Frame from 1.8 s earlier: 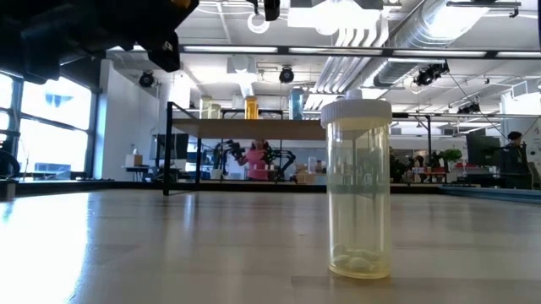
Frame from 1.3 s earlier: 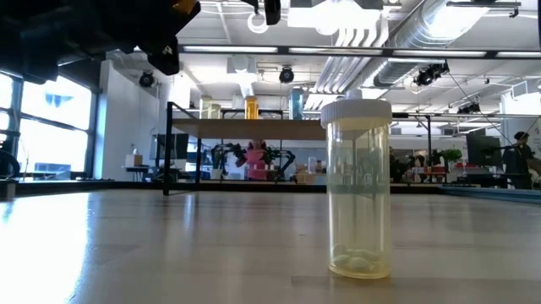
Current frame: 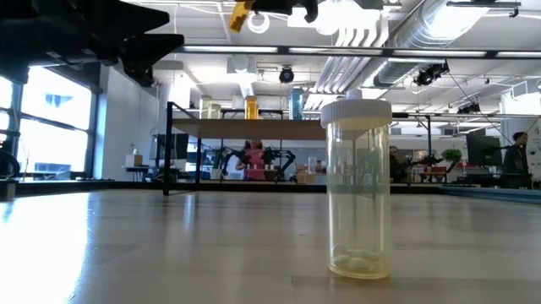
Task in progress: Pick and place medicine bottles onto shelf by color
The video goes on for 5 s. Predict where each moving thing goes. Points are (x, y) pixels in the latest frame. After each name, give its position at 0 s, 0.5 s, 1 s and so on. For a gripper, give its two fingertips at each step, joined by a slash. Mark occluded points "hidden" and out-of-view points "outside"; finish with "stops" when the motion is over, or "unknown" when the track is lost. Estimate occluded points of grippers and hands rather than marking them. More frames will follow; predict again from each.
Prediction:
orange medicine bottle: (242, 13) (245, 33) (249, 54) (249, 73) (249, 91) (249, 96) (249, 100) stops
robot's left gripper: (184, 38)/(171, 19) (185, 44)/(173, 27) (186, 46)/(175, 31) stops
robot's right gripper: outside/(244, 3) (250, 14)/(258, 18) (243, 54)/(251, 58) (241, 63)/(249, 66) (241, 86)/(248, 87) (240, 96)/(247, 96) (239, 97)/(248, 98) stops

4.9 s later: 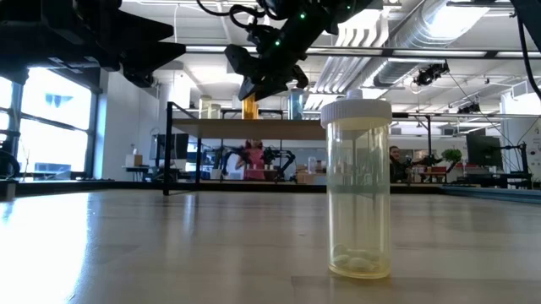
robot's left gripper: (186, 47)/(174, 32) (186, 47)/(174, 32) (186, 47)/(175, 32) (186, 47)/(174, 32) (186, 47)/(174, 32) (186, 47)/(174, 32) (186, 47)/(175, 32) (186, 49)/(174, 34) (185, 54)/(174, 40) (182, 58)/(166, 44) (182, 58)/(166, 44)
robot's right gripper: (240, 98)/(250, 100) (240, 98)/(250, 100) (241, 98)/(251, 100) (238, 98)/(248, 101) (242, 99)/(252, 101) (241, 98)/(252, 101) (239, 88)/(249, 91) (235, 69)/(245, 72) (254, 26)/(262, 33) (318, 59)/(323, 64) (386, 92)/(387, 100)

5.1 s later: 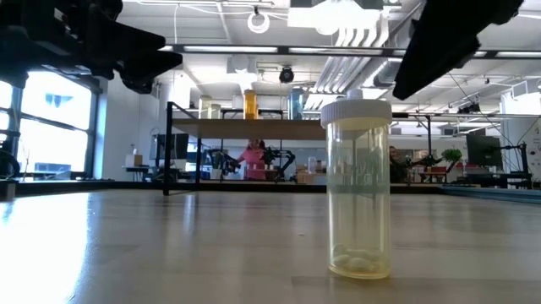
pale yellow medicine bottle: (358, 187) (358, 187) (358, 187) (358, 187) (352, 187) (326, 183) (270, 174) (219, 164) (190, 137) (172, 106) (160, 95)
robot's left gripper: (182, 58)/(166, 44) (182, 58)/(166, 44) (182, 57)/(167, 42) (182, 57)/(167, 41) (182, 58)/(167, 41) (182, 62)/(166, 45) (171, 105)/(149, 92) (151, 129)/(125, 122) (172, 99)/(150, 86) (183, 88)/(166, 70) (180, 93)/(163, 77)
robot's right gripper: (401, 88)/(399, 99) (465, 76)/(453, 102) (508, 151)/(462, 171) (420, 239)/(398, 231) (343, 256)/(340, 242) (333, 246)/(332, 242) (266, 208)/(275, 214) (201, 204)/(212, 211) (170, 157)/(178, 164) (144, 106)/(152, 113) (140, 110)/(149, 116)

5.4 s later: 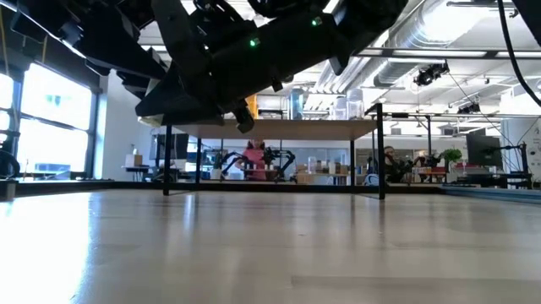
pale yellow medicine bottle: (161, 95) (162, 96) (172, 85) (181, 76) (186, 76) (191, 75) (200, 92) (199, 99) (199, 104) stops
robot's left gripper: (178, 90)/(166, 78) (177, 88)/(167, 79) (185, 87)/(177, 80) (191, 47)/(186, 39) (191, 47)/(188, 40) (193, 68)/(194, 66) (202, 82)/(204, 79) (201, 98)/(203, 96) (201, 99)/(203, 98) (203, 96)/(207, 94) (202, 82)/(206, 78)
robot's right gripper: (140, 110)/(149, 116) (140, 110)/(152, 118) (149, 88)/(170, 103) (178, 31)/(196, 50) (199, 9)/(214, 27) outside/(232, 1) outside/(234, 6) outside/(234, 8) outside/(234, 8) outside/(234, 9) outside/(236, 13)

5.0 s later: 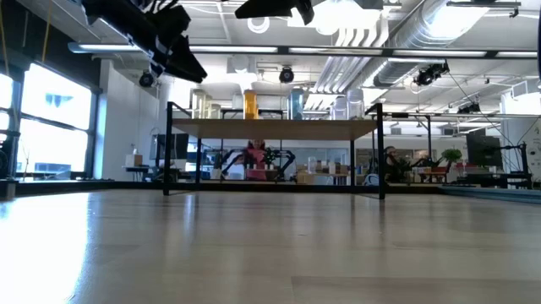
robot's left gripper: (202, 82)/(206, 78) (191, 34)/(189, 21) (164, 30)/(153, 14) (144, 50)/(129, 34) (141, 67)/(124, 52) (141, 67)/(125, 53) (141, 67)/(125, 53) (141, 67)/(124, 53) (140, 72)/(123, 59) (144, 75)/(129, 63) (144, 75)/(129, 63)
robot's right gripper: outside/(236, 13) outside (305, 4)/(309, 19) (348, 42)/(349, 56) (355, 57)/(363, 64) (355, 85)/(364, 91) (353, 92)/(361, 99) (351, 93)/(358, 101) (355, 70)/(357, 80) (355, 88)/(359, 96) (346, 100)/(351, 107)

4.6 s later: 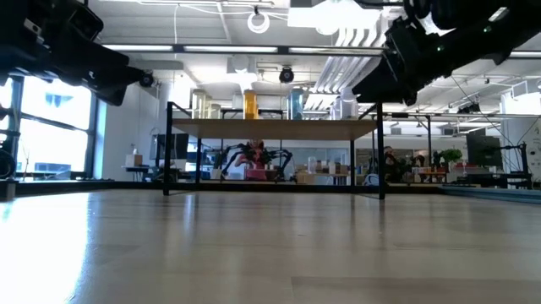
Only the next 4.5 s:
robot's left gripper: (144, 75)/(129, 63) (144, 75)/(129, 63) (141, 83)/(126, 71) (140, 84)/(124, 72) (141, 69)/(124, 55) (139, 71)/(121, 60) (145, 82)/(130, 74) stops
robot's right gripper: (352, 92)/(356, 101) (346, 100)/(351, 107) (348, 84)/(348, 95) (358, 78)/(355, 90) (373, 57)/(366, 70) (418, 48)/(406, 66) (420, 69)/(408, 83) (420, 81)/(409, 95) (425, 103)/(413, 114) (426, 108)/(414, 118)

